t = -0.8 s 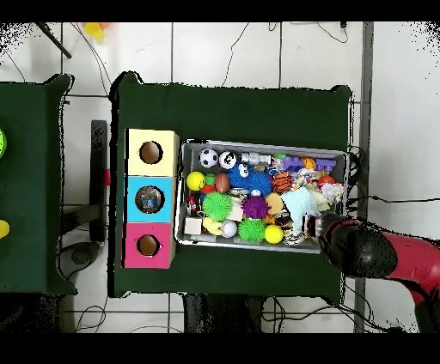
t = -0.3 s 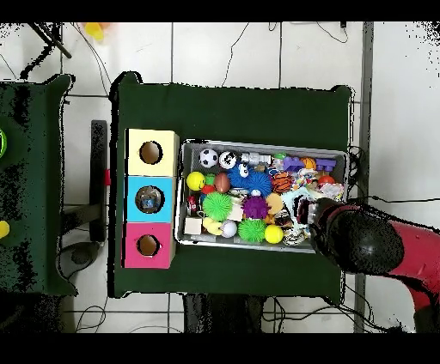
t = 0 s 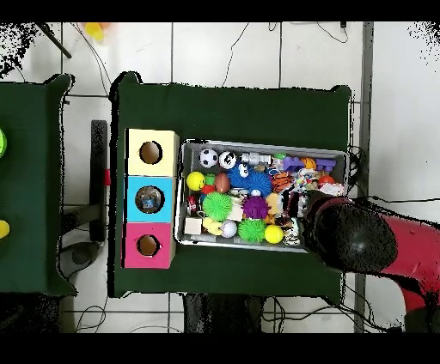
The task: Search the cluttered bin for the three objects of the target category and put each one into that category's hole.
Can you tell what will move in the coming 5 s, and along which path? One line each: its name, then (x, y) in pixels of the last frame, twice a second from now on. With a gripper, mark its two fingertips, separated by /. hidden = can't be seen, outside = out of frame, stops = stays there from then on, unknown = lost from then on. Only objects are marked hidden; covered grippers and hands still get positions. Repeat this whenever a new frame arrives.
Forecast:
small can: (293, 205) (250, 200) hidden hidden hidden hidden hidden hidden hidden hidden hidden
gripper: (303, 193)/(309, 193) (266, 186)/(272, 185) (234, 189)/(240, 188) (214, 194)/(220, 194) (192, 196)/(198, 196) (172, 197)/(178, 198) (170, 192)/(176, 192) (172, 191)/(177, 192) (147, 195)/(152, 195) (137, 192)/(142, 194) (155, 185)/(161, 187)

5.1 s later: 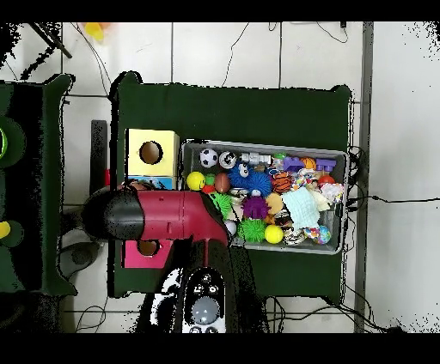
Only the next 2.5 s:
gripper: (156, 186)/(162, 187) (161, 186)/(167, 188) (157, 185)/(172, 190) (154, 187)/(169, 191) (163, 181)/(178, 187) (206, 169)/(220, 177)

